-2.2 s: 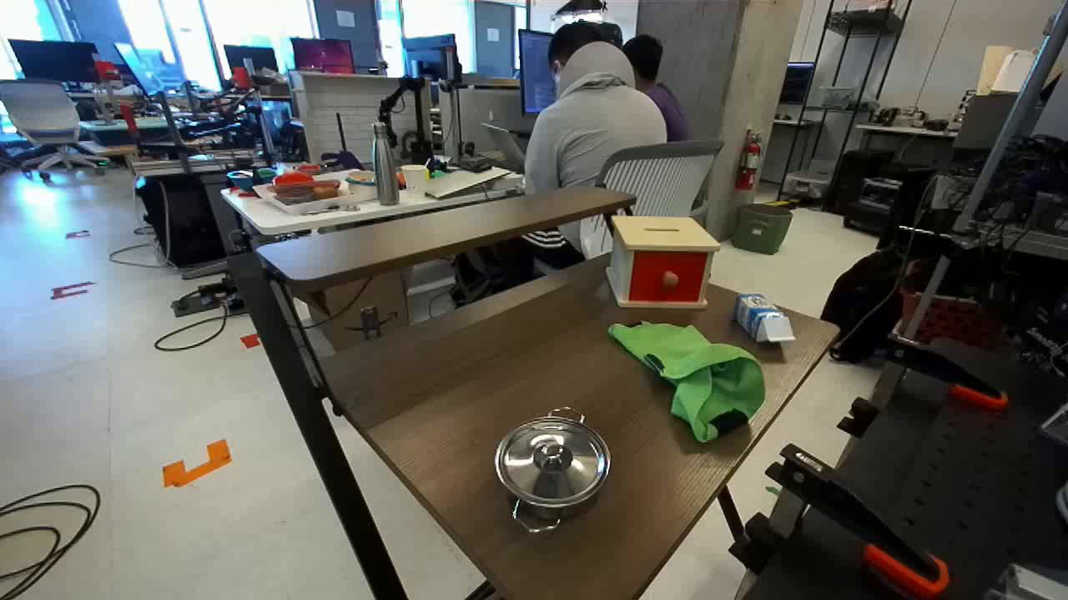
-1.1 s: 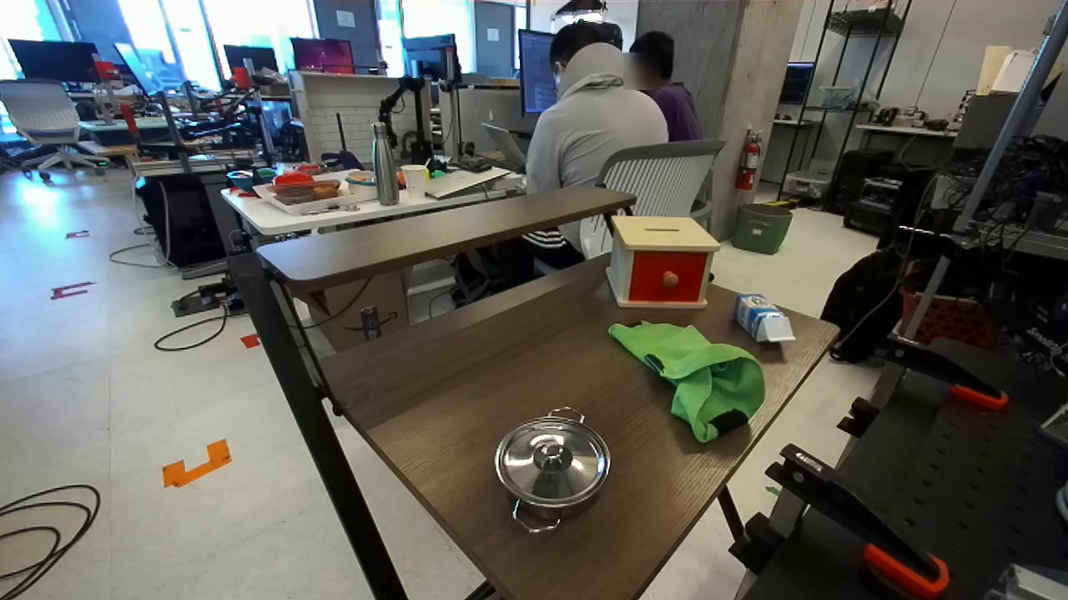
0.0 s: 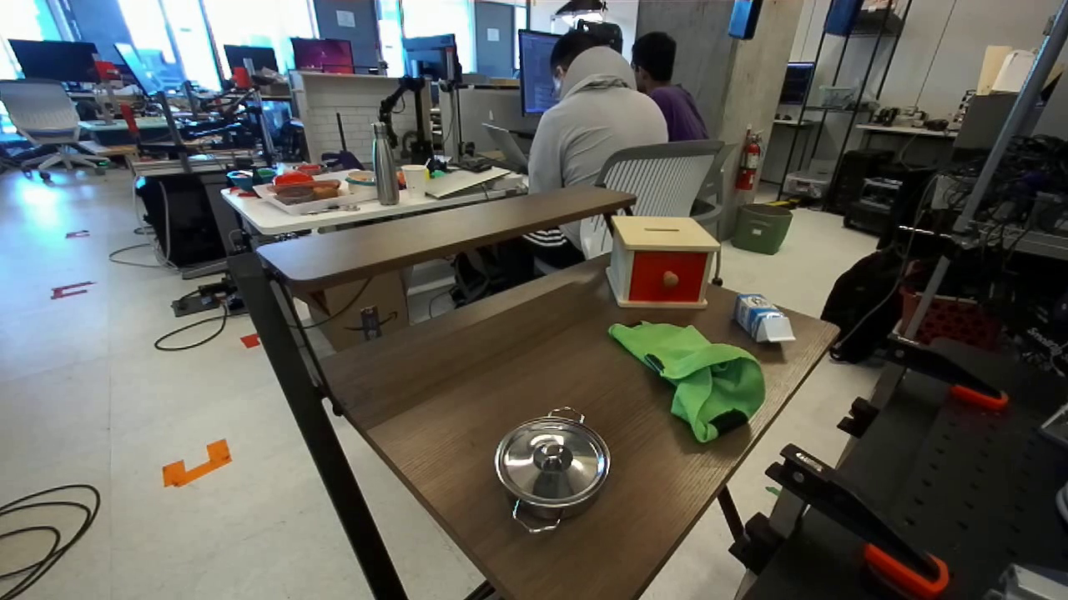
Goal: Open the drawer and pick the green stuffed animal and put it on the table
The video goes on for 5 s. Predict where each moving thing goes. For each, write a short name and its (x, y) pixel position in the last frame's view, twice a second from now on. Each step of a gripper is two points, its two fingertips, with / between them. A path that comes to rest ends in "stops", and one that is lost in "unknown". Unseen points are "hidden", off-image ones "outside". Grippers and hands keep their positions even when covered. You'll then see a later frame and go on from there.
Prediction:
gripper: (834, 32)/(745, 37) (785, 119)/(703, 127) (762, 170)/(685, 177) (732, 215)/(663, 219) (725, 258)/(661, 260) (726, 267)/(666, 271) (720, 275)/(662, 280) (708, 277)/(660, 281) (681, 281)/(664, 282) stops

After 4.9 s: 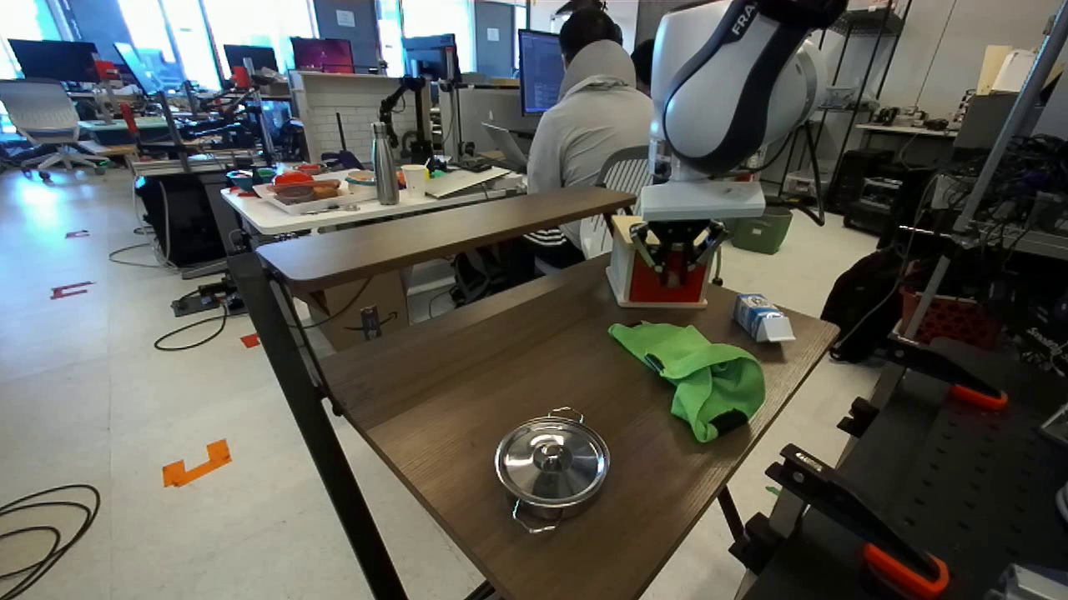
red-fronted wooden drawer: (664, 272) (668, 277) (675, 286) (679, 292) stops
gripper: (681, 282)/(665, 282) (687, 286)/(670, 287) (696, 301)/(679, 302) (706, 312)/(675, 315) (720, 299)/(656, 305) (738, 247)/(673, 250) (739, 255)/(674, 258) (732, 271)/(673, 274) (703, 272)/(678, 273) (689, 274)/(689, 274) (689, 264)/(688, 264)

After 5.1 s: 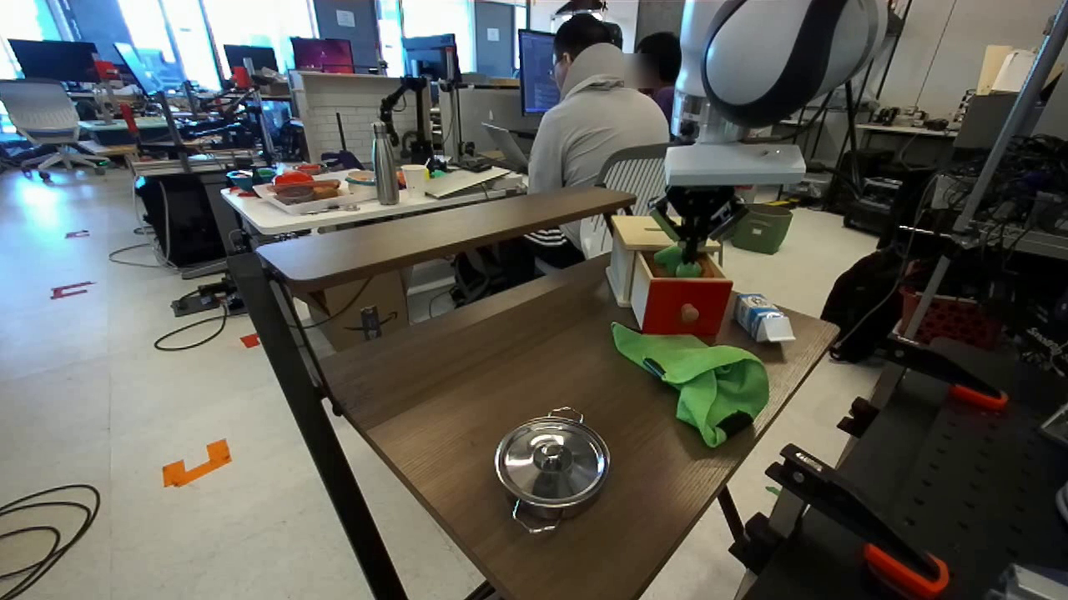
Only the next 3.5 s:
green stuffed animal: (678, 262) (662, 227) (611, 223) (552, 276) (535, 328) (522, 366) (514, 377) (514, 377)
gripper: (688, 260)/(688, 260) (682, 220)/(681, 220) (625, 211)/(623, 211) (566, 274)/(565, 274) (552, 333)/(551, 333) (539, 359)/(536, 360) (556, 327)/(517, 339) (575, 285)/(509, 300)

